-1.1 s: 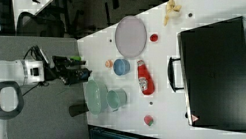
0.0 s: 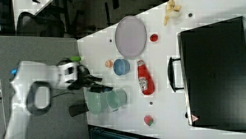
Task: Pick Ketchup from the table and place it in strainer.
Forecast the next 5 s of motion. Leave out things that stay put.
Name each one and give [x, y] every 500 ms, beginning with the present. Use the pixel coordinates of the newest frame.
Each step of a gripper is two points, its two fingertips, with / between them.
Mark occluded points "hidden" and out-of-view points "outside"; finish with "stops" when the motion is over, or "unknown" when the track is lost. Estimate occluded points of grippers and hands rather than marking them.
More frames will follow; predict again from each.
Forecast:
red ketchup bottle: [146, 79] [146, 79] [146, 79] [146, 79] [130, 77] [115, 74] [99, 75] [84, 86] [86, 95] [96, 103] [96, 103]
black robot gripper: [102, 79]/[113, 88] [116, 80]/[125, 86] [130, 80]/[137, 84] [145, 80]/[149, 81] [131, 79]/[134, 80] [115, 78]/[119, 79] [100, 80]/[104, 80] [85, 91]/[89, 91] [82, 98]/[87, 98] [86, 99]/[92, 102] [89, 90]/[96, 99]

